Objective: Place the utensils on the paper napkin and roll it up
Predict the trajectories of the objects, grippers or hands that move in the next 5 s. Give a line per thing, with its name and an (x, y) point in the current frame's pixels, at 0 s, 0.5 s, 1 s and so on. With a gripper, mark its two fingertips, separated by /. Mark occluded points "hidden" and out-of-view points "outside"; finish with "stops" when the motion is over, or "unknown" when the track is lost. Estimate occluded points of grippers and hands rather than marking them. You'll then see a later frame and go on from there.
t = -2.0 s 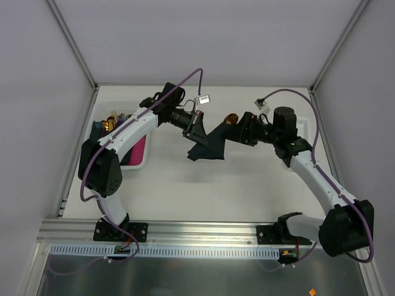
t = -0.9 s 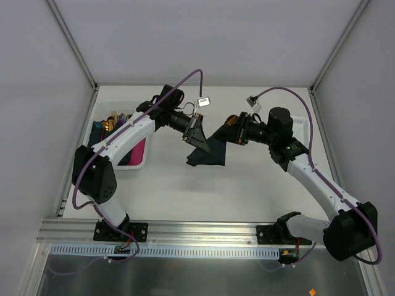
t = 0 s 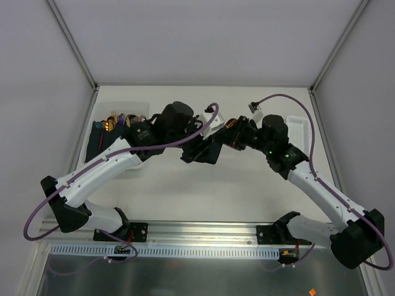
dark navy paper napkin: (212, 147) (213, 147) (215, 146) (215, 146) (215, 142) (215, 142) (213, 138) (210, 129) (209, 125) (211, 126) (212, 128)
gold utensils: (215, 140) (217, 141) (218, 141) (218, 141) (219, 139) (219, 139) (218, 135) (215, 126) (214, 123) (215, 124) (215, 126)
robot's left gripper: (203, 142)/(208, 152) (204, 144)/(209, 155) (202, 146)/(207, 160) (202, 145)/(206, 159) (202, 141)/(205, 154) (202, 142)/(203, 148) (202, 140)/(203, 143) (196, 128)/(197, 130) (197, 126)/(198, 129) (200, 127)/(201, 130) (200, 129)/(200, 131)
robot's right gripper: (214, 137)/(215, 137) (216, 137)/(217, 138) (219, 138)/(220, 139) (220, 137)/(221, 139) (221, 137)/(222, 138) (220, 139)/(221, 141) (220, 133)/(223, 143) (230, 129)/(233, 143) (220, 125)/(221, 140) (211, 124)/(211, 134) (208, 129)/(208, 129)

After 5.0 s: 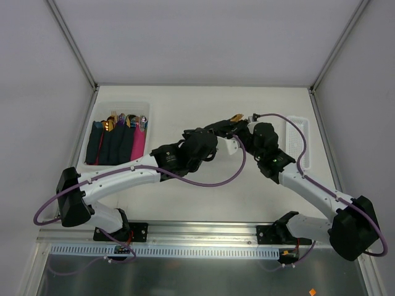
dark navy paper napkin: (212, 128) (214, 130) (214, 129) (204, 130) (199, 134) (197, 135) (196, 136) (195, 139) (154, 128) (134, 134) (133, 140)
gold utensils: (215, 126) (218, 128) (219, 126) (208, 126) (202, 129) (199, 130) (198, 131) (197, 136) (154, 123) (135, 129) (134, 136)
robot's left gripper: (200, 129)/(200, 131) (185, 120)/(195, 144) (160, 119)/(173, 126) (183, 142)/(183, 138) (196, 137)/(192, 128) (193, 136)/(191, 136) (194, 141)/(194, 142) (192, 144)/(192, 144) (160, 133)/(160, 133) (131, 136)/(132, 136) (132, 144)/(132, 144)
robot's right gripper: (208, 129)/(208, 129) (216, 131)/(216, 131) (214, 128)/(214, 128) (200, 133)/(200, 133) (196, 138)/(196, 138) (195, 135)/(195, 135) (195, 139)/(195, 139) (192, 139)/(195, 138) (194, 131)/(200, 131) (198, 136)/(205, 137) (199, 137)/(205, 138)

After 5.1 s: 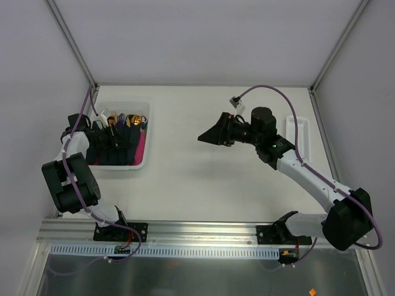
robot's left gripper: (132, 144)/(133, 144) (136, 145)/(136, 144) (137, 146)/(137, 146) (138, 147)/(138, 146) (137, 147)/(139, 146) (129, 145)/(135, 143) (129, 142)/(132, 142) (131, 148)/(134, 149) (134, 152)/(136, 152) (121, 137)/(139, 138) (146, 126)/(163, 136)
robot's right gripper: (199, 138)/(205, 138) (198, 138)/(205, 139) (198, 138)/(205, 139) (198, 138)/(204, 139) (198, 137)/(205, 139) (199, 137)/(205, 139) (199, 137)/(205, 139) (199, 138)/(205, 139) (201, 138)/(207, 140) (207, 138)/(214, 140) (228, 151)/(245, 149)

